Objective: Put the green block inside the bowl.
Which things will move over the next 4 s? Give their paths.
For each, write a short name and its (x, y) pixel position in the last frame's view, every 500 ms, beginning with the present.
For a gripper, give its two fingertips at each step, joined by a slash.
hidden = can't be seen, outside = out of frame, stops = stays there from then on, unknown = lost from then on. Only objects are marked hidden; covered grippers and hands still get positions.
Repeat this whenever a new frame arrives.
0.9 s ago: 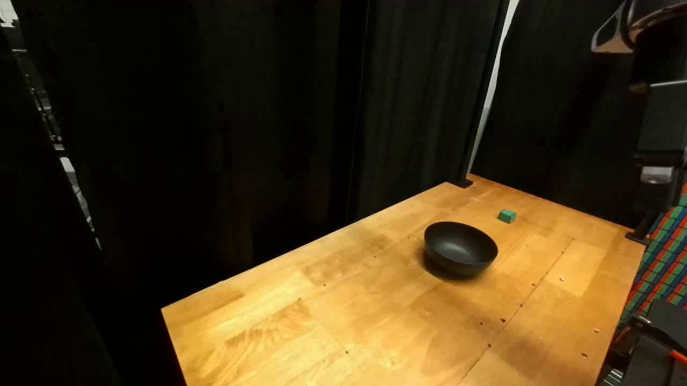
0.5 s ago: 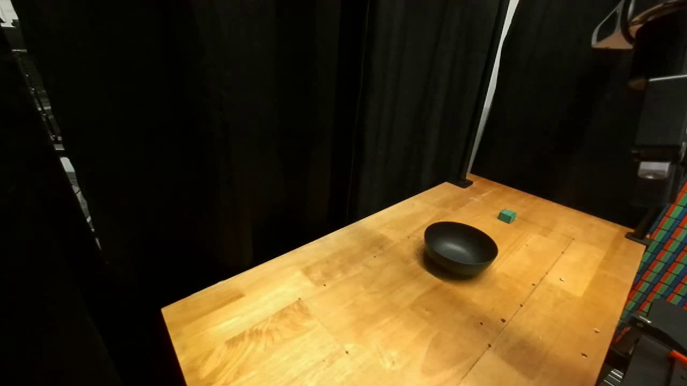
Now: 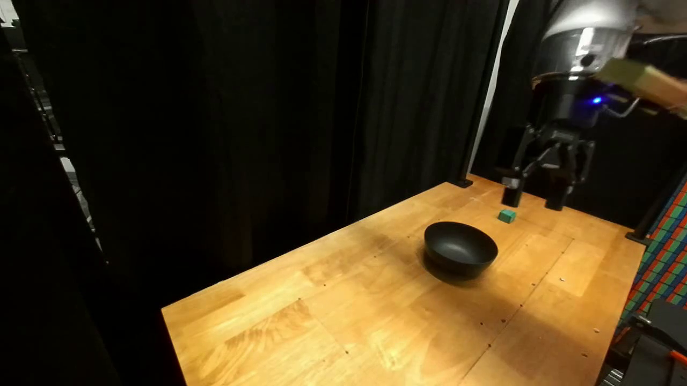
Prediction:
green block: (507, 216) (507, 216) (507, 216) (507, 216) (507, 216) (507, 216) (502, 217) (492, 218) (482, 220)
black robot gripper: (510, 206)/(553, 209) (453, 198)/(494, 205) (455, 186)/(489, 195) (471, 186)/(500, 195) (481, 198)/(505, 206) (492, 209)/(510, 216) (492, 216)/(508, 222) (482, 219)/(500, 224) (472, 221)/(492, 227)

